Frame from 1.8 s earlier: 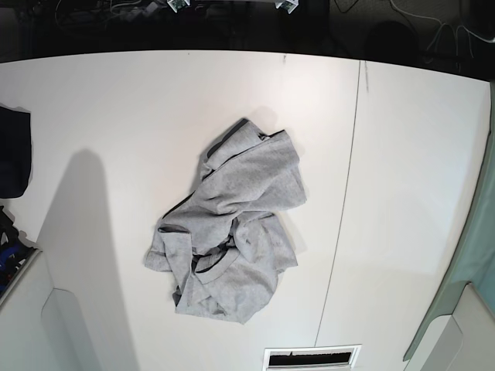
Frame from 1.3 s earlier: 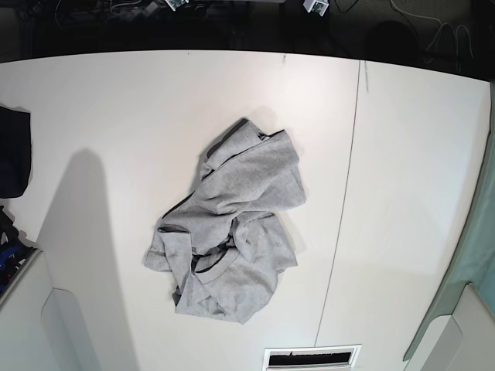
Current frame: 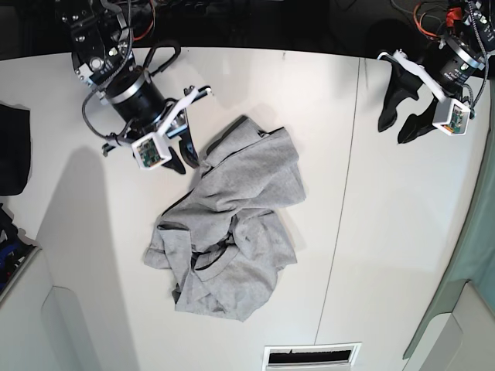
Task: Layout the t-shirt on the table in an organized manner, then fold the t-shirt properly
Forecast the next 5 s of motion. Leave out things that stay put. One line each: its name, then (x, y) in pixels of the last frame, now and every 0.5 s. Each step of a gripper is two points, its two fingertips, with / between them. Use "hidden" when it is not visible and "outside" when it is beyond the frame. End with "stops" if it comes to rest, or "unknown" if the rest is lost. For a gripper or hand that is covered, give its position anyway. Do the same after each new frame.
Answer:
grey t-shirt: (230, 226) (231, 226) (240, 230) (254, 236) (254, 238) (234, 224) (226, 219) (226, 219) (226, 209) (227, 194) (228, 178)
robot's left gripper: (391, 144)/(366, 130) (323, 180)/(300, 165) (298, 196)/(276, 188) (304, 210)/(302, 210) (408, 279)/(406, 279) (421, 236)/(420, 236) (424, 209)/(408, 206) (375, 140)/(352, 136) (363, 170)/(340, 169) (341, 157)/(340, 157) (388, 166)/(385, 164)
robot's right gripper: (199, 174)/(187, 180) (186, 254)/(161, 257) (199, 244)/(179, 246) (190, 266)/(188, 267) (95, 307)/(94, 307) (51, 220)/(50, 219) (70, 207)/(49, 197) (89, 204)/(73, 190) (112, 213)/(96, 200) (129, 206)/(126, 205) (40, 189)/(37, 188)

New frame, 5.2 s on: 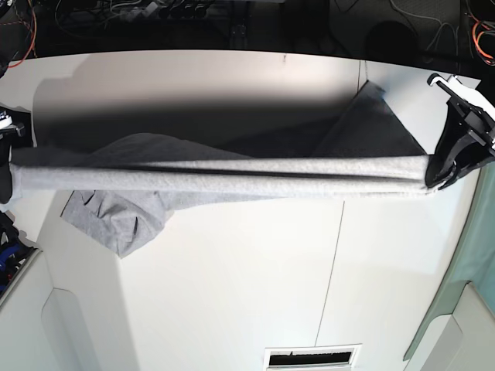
grey t-shirt: (228, 172) (240, 184) (246, 202) (246, 202) (246, 202) (246, 202) (246, 204) (243, 210) (238, 204) (233, 182) (232, 178)
robot's left gripper: (431, 185)/(429, 184) (432, 238)/(430, 238) (419, 220)/(405, 220) (441, 121)/(428, 120) (440, 108)/(423, 107) (406, 91)/(387, 88) (379, 101)/(377, 101) (458, 189)/(457, 188) (438, 130)/(436, 129) (439, 111)/(429, 106) (444, 134)/(428, 127)
robot's right gripper: (1, 203)/outside (110, 333)/(106, 333) (164, 315)/(135, 314) (84, 216)/(62, 206) (107, 177)/(84, 168) (126, 184)/(103, 172) (123, 178)/(122, 177) (85, 261)/(84, 260) (72, 177)/(70, 176) (69, 155)/(52, 150) (62, 221)/(45, 213)

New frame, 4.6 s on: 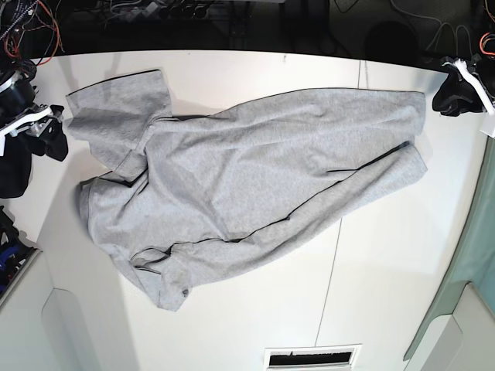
grey t-shirt: (232, 178) (232, 178) (228, 180) (224, 182) (224, 182) (223, 177) (220, 156) stops
robot's left gripper: (440, 116)/(430, 111) (442, 133)/(424, 125) (428, 111)/(412, 110) (427, 108)/(411, 106) (430, 113)/(410, 111) (394, 112)/(392, 111) (390, 78)/(389, 78) (418, 107)/(402, 100) (423, 135)/(409, 137) (412, 136)/(399, 139) (424, 143)/(411, 145)
robot's right gripper: (61, 165)/(44, 160) (85, 221)/(68, 214) (103, 231)/(102, 231) (89, 224)/(73, 218) (71, 141)/(56, 134) (106, 137)/(98, 135) (58, 131)/(57, 130) (51, 174)/(38, 166) (122, 190)/(105, 188) (137, 188)/(119, 185) (135, 188)/(117, 186)

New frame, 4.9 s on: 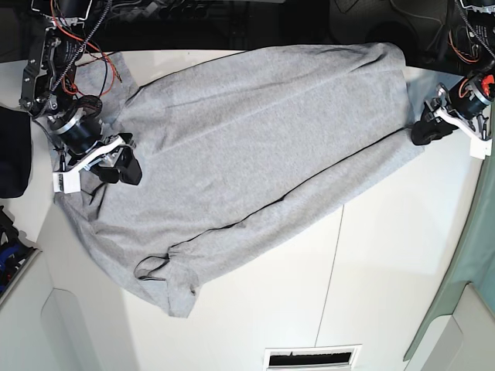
grey t-shirt: (220, 156) (220, 156) (220, 156) (220, 156) (226, 158) (233, 160) (231, 159) (228, 155) (224, 148) stops
robot's left gripper: (422, 142)/(409, 145) (403, 131)/(390, 133) (404, 145)/(391, 147) (409, 156)/(408, 156) (416, 210)/(415, 210) (406, 218)/(405, 218) (403, 194)/(401, 194) (393, 168)/(392, 168) (388, 145)/(387, 145) stops
robot's right gripper: (135, 188)/(117, 186) (135, 188)/(117, 186) (135, 188)/(117, 186) (135, 188)/(117, 186) (131, 197)/(113, 194) (122, 244)/(103, 240) (115, 282)/(97, 273) (129, 220)/(113, 213) (125, 168)/(108, 165) (109, 187)/(92, 184) (105, 266)/(87, 257)

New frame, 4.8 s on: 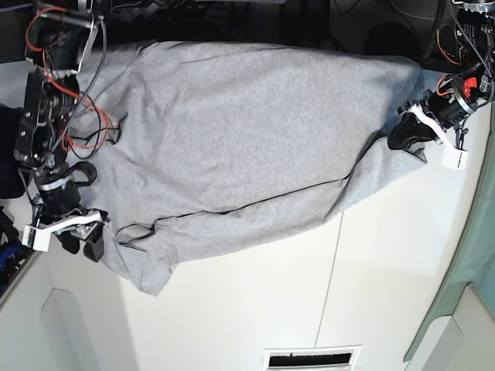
robot's left gripper: (387, 149)/(386, 149) (385, 148)/(384, 148) (385, 148)/(384, 148) (414, 160)/(413, 160) (421, 170)/(420, 170) (421, 169)/(420, 169) (420, 162)/(419, 162) stops
robot's right gripper: (96, 260)/(77, 253) (146, 255)/(127, 250) (137, 252)/(137, 252) (123, 238)/(122, 238) (110, 256)/(110, 256) (129, 259)/(114, 257) (149, 249)/(148, 250) (144, 260)/(142, 260) (138, 255)/(126, 256) (136, 275)/(123, 274) (139, 267)/(138, 267)

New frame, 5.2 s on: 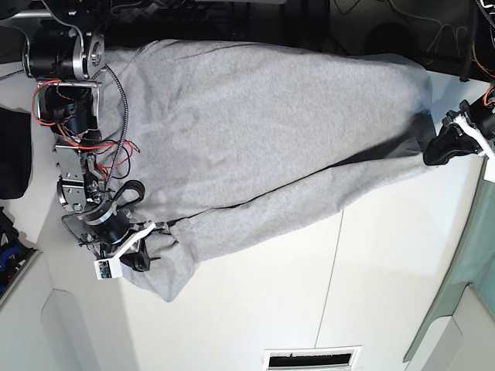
grey t-shirt: (228, 143) (232, 149) (236, 155) (238, 157) (230, 146) (230, 145) (230, 145) (230, 145) (231, 145) (232, 146) (234, 151)
robot's left gripper: (424, 163)/(423, 163) (461, 228)/(451, 229) (429, 168)/(417, 169) (395, 121)/(393, 121) (389, 103)/(387, 103) (403, 129)/(395, 127) (411, 134)/(395, 131) (428, 171)/(410, 172) (421, 166)/(405, 172) (410, 171)/(410, 171) (428, 253)/(427, 253)
robot's right gripper: (144, 273)/(143, 274) (171, 363)/(151, 365) (180, 266)/(159, 268) (142, 212)/(142, 212) (126, 175)/(126, 175) (102, 257)/(88, 255) (156, 254)/(144, 251) (151, 250)/(139, 248) (151, 250)/(139, 248) (154, 253)/(154, 253) (154, 334)/(136, 333)

